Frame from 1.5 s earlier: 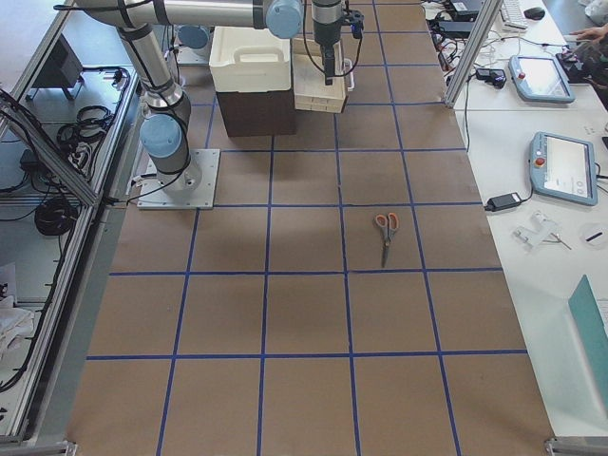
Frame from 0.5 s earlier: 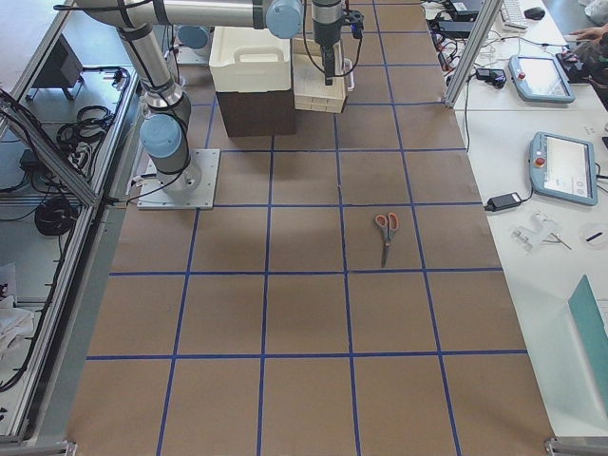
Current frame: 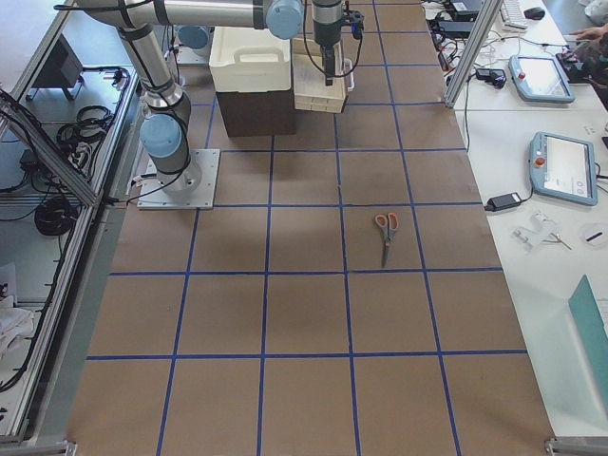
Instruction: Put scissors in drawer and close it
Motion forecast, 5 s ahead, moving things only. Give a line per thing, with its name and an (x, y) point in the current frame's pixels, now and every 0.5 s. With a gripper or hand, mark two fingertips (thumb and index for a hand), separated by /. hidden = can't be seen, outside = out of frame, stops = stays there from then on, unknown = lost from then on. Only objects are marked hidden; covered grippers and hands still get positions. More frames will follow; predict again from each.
left gripper: (329, 85)/(328, 68) (329, 85)/(328, 69) (330, 86)/(329, 70) (340, 98)/(333, 82) (357, 120)/(341, 104) (373, 142)/(349, 127) (377, 180)/(351, 164) (388, 199)/(359, 188) (399, 217)/(368, 211) (406, 232)/(374, 229) (402, 237)/(372, 233)
human hand: (577, 39)/(570, 34) (582, 45)/(576, 41) (588, 51)/(582, 47) outside outside outside outside outside outside outside outside

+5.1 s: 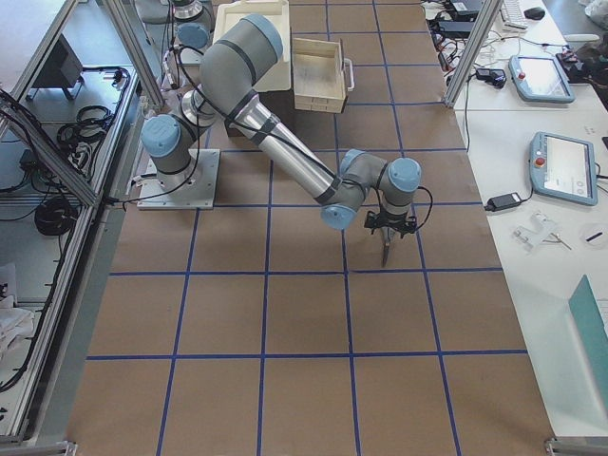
orange-handled scissors: (387, 234) (386, 234) (385, 235) (385, 215) (383, 179) (372, 136) (356, 88) (344, 75) (332, 61) (324, 58) (320, 65)
left gripper: (402, 237)/(371, 234) (396, 238)/(376, 235) (391, 238)/(380, 237) (389, 219)/(380, 218) (388, 183)/(379, 182) (377, 141)/(368, 140) (360, 94)/(352, 92) (348, 80)/(340, 78) (336, 67)/(329, 65) (328, 64)/(321, 62) (324, 69)/(316, 68)

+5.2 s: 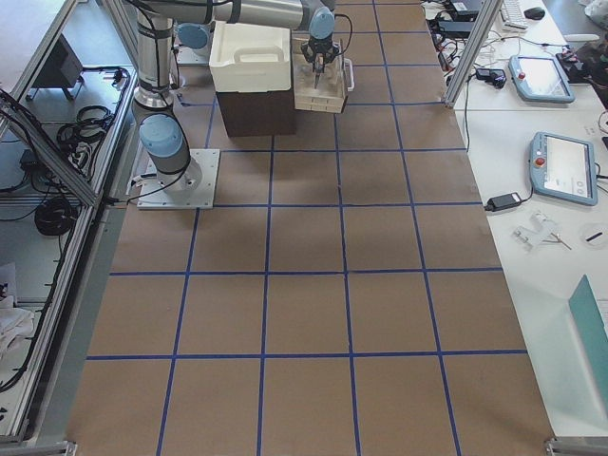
left gripper: (322, 71)/(314, 70) (331, 69)/(320, 64) (339, 67)/(325, 58) (348, 65)/(330, 52) (345, 72)/(332, 59) (342, 80)/(334, 65) (339, 88)/(336, 72) stops

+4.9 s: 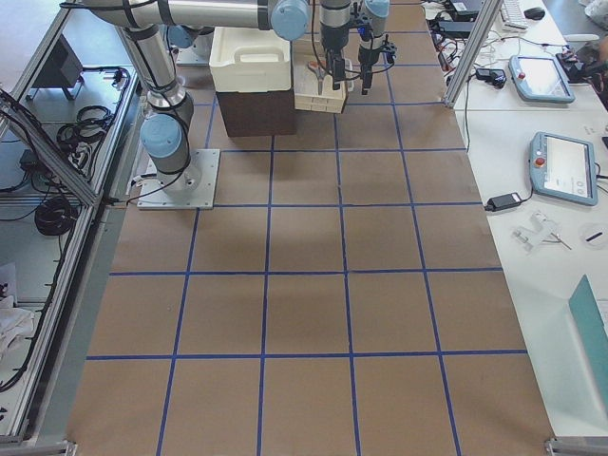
orange-handled scissors: (319, 73) (319, 73) (319, 73) (318, 73) (316, 73) (312, 73) (307, 72) hidden hidden hidden hidden
wooden drawer with white handle: (319, 75) (319, 75) (319, 75) (318, 75) (316, 74) (312, 74) (307, 73) (299, 73) (290, 73) (281, 72) (277, 72)
right gripper: (365, 94)/(363, 80) (361, 95)/(360, 81) (358, 97)/(357, 82) (354, 98)/(353, 84) (352, 96)/(351, 82) (348, 94)/(347, 80) (343, 92)/(342, 78) (334, 90)/(334, 77) (325, 88)/(325, 75) (316, 86)/(316, 73) (311, 85)/(311, 73)

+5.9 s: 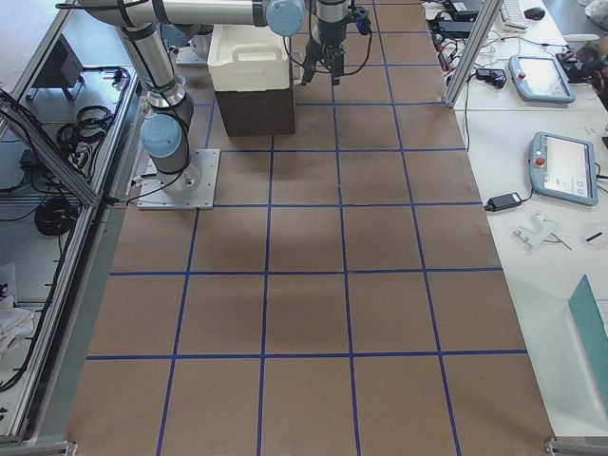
right gripper: (303, 85)/(304, 72) (319, 73)/(319, 61) outside outside outside outside outside outside outside outside outside

